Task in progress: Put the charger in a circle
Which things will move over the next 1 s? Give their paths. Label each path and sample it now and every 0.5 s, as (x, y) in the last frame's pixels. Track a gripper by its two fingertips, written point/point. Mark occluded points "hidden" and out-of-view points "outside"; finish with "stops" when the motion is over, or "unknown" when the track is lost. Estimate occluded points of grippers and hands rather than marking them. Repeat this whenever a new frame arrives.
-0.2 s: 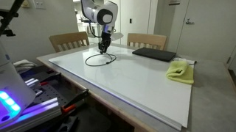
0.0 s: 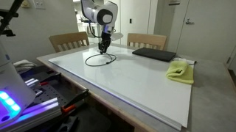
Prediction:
gripper: (105, 52)/(102, 54) (102, 52)/(101, 55) (101, 55)/(101, 57)

